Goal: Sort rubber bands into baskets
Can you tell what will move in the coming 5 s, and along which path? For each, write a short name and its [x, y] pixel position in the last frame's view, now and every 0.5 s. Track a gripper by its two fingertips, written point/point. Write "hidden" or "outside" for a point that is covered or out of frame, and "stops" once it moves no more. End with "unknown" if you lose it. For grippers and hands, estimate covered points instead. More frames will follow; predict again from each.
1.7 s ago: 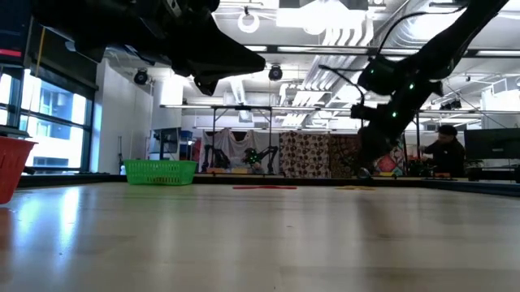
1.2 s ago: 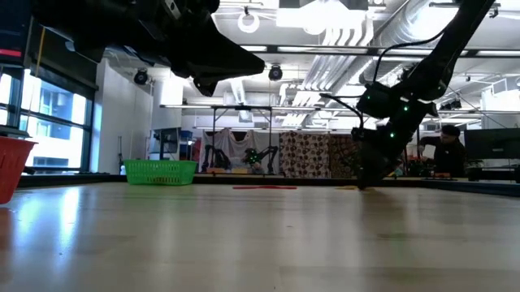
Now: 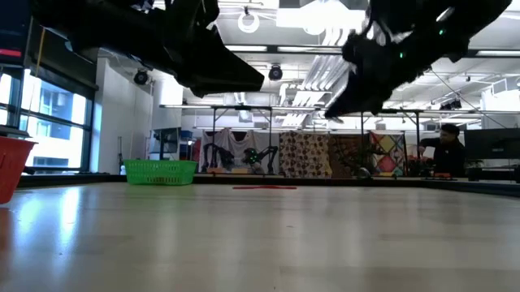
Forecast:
yellow rubber band: [329, 143] [321, 125] [313, 106] [311, 98] [312, 96] [291, 91] [184, 75] [62, 58] hidden hidden hidden
robot's left gripper: [261, 87]/[263, 82] [290, 77]/[300, 75] [300, 78]/[311, 79] [307, 75]/[317, 75] [318, 71]/[323, 71] [310, 84]/[310, 84] [223, 24]/[223, 24] outside outside outside [28, 116]/[21, 114]
robot's right gripper: [327, 120]/[327, 120] [321, 91]/[321, 91] [322, 82]/[322, 82] [325, 64]/[325, 64] [326, 60]/[326, 60] [327, 59]/[325, 64] [326, 58]/[322, 73] [328, 64]/[324, 78] [330, 70]/[326, 83] [329, 73]/[327, 85] [324, 80]/[323, 91]

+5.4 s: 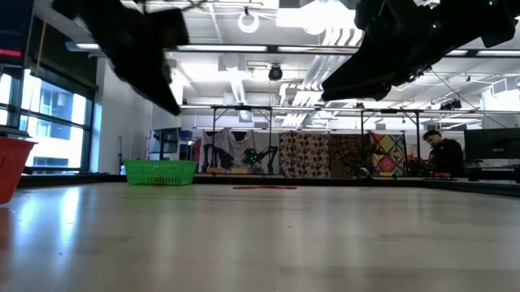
red rubber band: [265, 187] [265, 187] [265, 187] [265, 187] [265, 187] [255, 178] [232, 155] [204, 155] [176, 154] [159, 158] [163, 160]
robot's left gripper: [175, 113]/[175, 113] [225, 145]/[225, 145] [230, 172]/[232, 173] [235, 185]/[238, 187] [238, 193]/[240, 194] [229, 170]/[229, 170] [227, 121]/[227, 121] [199, 106]/[199, 106] [173, 125]/[173, 125] [154, 138]/[154, 138] [160, 139]/[160, 139]

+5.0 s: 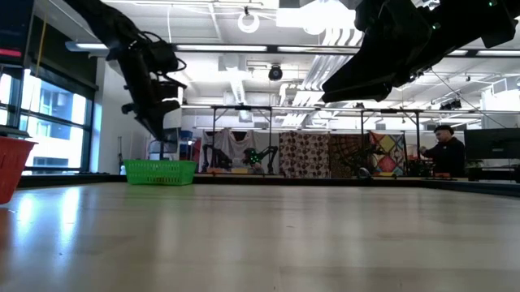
robot's left gripper: [160, 139]/[160, 139] [168, 162]/[168, 162] [170, 158]/[173, 159] [195, 122]/[197, 122] [200, 78]/[199, 76] [189, 57]/[183, 52] [184, 51]/[177, 46] stops
robot's right gripper: [324, 90]/[324, 99] [324, 90]/[324, 99] [324, 90]/[324, 99] [334, 95]/[333, 104] [393, 95]/[391, 110] outside outside outside outside outside outside

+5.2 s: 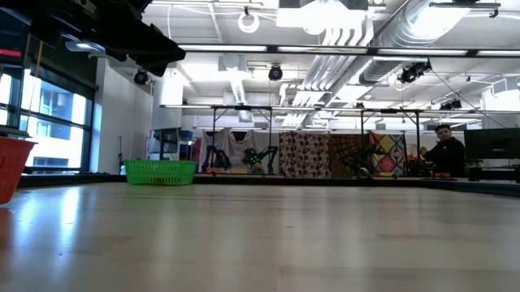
robot's left gripper: [183, 54]/[177, 48] [183, 54]/[177, 49] [189, 38]/[186, 35] [192, 28]/[192, 27] [165, 29]/[165, 29] [138, 40]/[138, 40] [133, 61]/[133, 61] [140, 74]/[140, 74] [141, 96]/[141, 96] [141, 102]/[142, 102] [142, 102]/[142, 102]
robot's right gripper: outside outside [465, 66]/[465, 67] [376, 56]/[376, 56] [382, 57]/[382, 57] [399, 55]/[399, 55] [394, 69]/[394, 69] [397, 57]/[397, 57] [392, 102]/[392, 102] stops

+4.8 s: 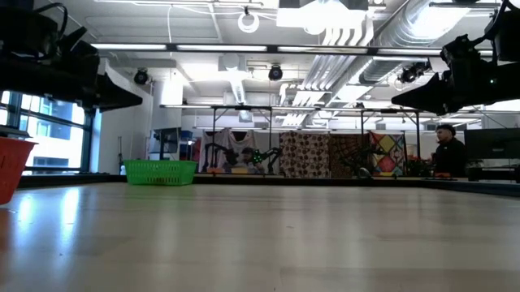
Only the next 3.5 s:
robot's left gripper: [142, 102]/[142, 102] [142, 101]/[142, 101] [141, 86]/[141, 86] [141, 81]/[141, 81] stops

